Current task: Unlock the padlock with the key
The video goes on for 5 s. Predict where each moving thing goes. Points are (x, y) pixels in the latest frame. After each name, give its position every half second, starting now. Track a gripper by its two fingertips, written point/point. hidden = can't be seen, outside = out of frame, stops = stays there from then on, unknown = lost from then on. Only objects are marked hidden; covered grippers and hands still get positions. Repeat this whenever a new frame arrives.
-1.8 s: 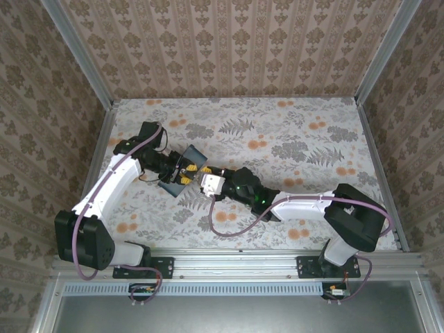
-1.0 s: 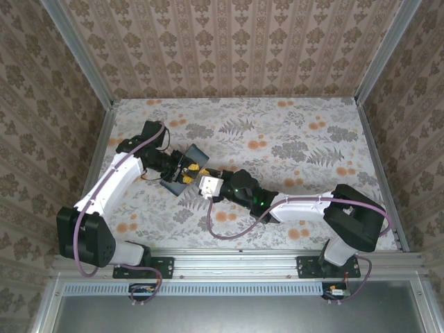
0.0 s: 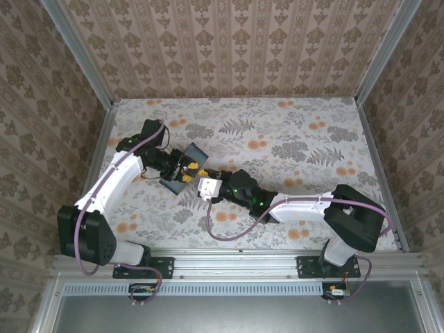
dark blue tin box: (184, 169) (182, 169) (182, 168) (184, 168) (185, 169) (184, 168) (184, 168) (184, 167) (185, 165) (194, 180) (196, 184)
small black padlock: (190, 172) (189, 172) (189, 171) (190, 171) (190, 171) (190, 171) (190, 171) (190, 170) (191, 168) (200, 176) (201, 178)
small silver keys: (197, 179) (196, 178) (196, 177) (198, 176) (198, 176) (198, 176) (197, 175) (198, 174) (200, 172) (211, 177) hidden
robot's left gripper: (194, 175)/(197, 169) (194, 175)/(197, 169) (194, 175)/(197, 168) (194, 174)/(197, 168) (194, 174)/(197, 168) (194, 174)/(197, 168) (194, 174)/(197, 168) (194, 173)/(197, 167) (195, 171)/(198, 165) (197, 165)/(197, 165) (181, 160)/(181, 160)
robot's right gripper: (198, 178)/(199, 173) (197, 178)/(198, 173) (196, 175)/(197, 173) (202, 176)/(203, 169) (203, 175)/(205, 168) (201, 176)/(203, 169) (198, 174)/(199, 170) (198, 173)/(199, 171) (200, 172)/(200, 170) (207, 164)/(210, 163) (209, 170)/(216, 163)

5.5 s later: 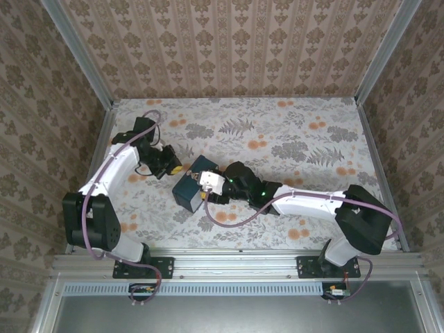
dark blue tin box: (196, 184) (194, 184) (194, 184) (196, 182) (201, 180) (199, 179) (197, 179) (197, 179) (200, 177) stops
small black padlock: (201, 178) (200, 176) (200, 175) (204, 174) (208, 172) (204, 174) (203, 176) (200, 173) (217, 163) (254, 169) (271, 175)
robot's left gripper: (182, 168)/(182, 168) (184, 172)/(184, 172) (185, 172)/(185, 172) (186, 177)/(186, 177) (193, 181)/(193, 181) (191, 178)/(191, 178) (180, 159)/(180, 159) (186, 150)/(189, 148) (182, 150)/(185, 147) (173, 151)/(182, 145) (185, 171)/(195, 166)
robot's right gripper: (202, 191)/(206, 176) (202, 185)/(204, 176) (201, 179)/(202, 174) (205, 172)/(207, 170) (207, 169)/(209, 169) (203, 168)/(206, 168) (202, 175)/(205, 175) (201, 171)/(203, 170) (205, 163)/(207, 163) (262, 164)/(265, 164) (260, 164)/(271, 164)

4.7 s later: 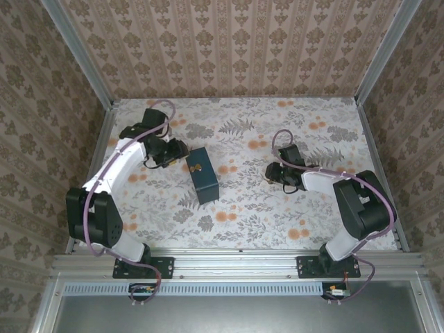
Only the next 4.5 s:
dark blue tin box: (202, 176) (202, 176) (200, 174) (193, 169) (195, 165) (203, 162) (210, 162) stops
robot's left gripper: (178, 161)/(187, 155) (187, 172)/(196, 166) (192, 172)/(201, 166) (191, 163)/(200, 157) (198, 160)/(207, 154) (200, 158)/(208, 152) (210, 157)/(219, 152) (167, 149)/(189, 141) (136, 160)/(159, 159) (135, 160)/(159, 159)
robot's right gripper: (269, 172)/(276, 174) (236, 161)/(242, 160) (210, 178)/(213, 178) (200, 177)/(203, 177) (216, 179)/(222, 177) (231, 181)/(240, 179) (240, 160)/(251, 159) (284, 153)/(308, 154) (307, 158)/(331, 162) (300, 153)/(324, 154)

